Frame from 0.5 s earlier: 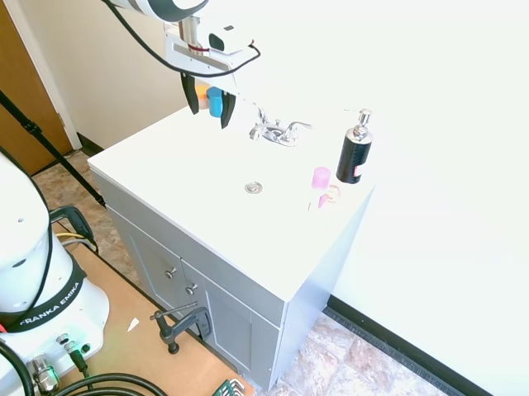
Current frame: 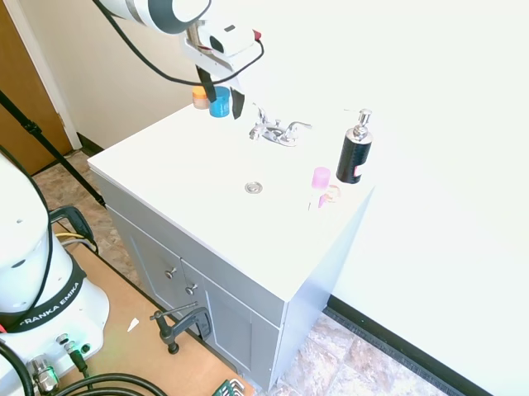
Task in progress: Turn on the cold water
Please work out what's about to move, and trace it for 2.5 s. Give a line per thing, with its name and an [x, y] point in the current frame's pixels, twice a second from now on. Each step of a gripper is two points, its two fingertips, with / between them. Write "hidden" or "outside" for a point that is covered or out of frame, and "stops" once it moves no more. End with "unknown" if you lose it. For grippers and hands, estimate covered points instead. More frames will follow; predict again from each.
robot gripper: [212, 101]/[236, 119] [274, 101]/[294, 118] [297, 110]/[315, 126] [308, 122]/[326, 136] [306, 128]/[324, 142] [297, 136]/[316, 148]

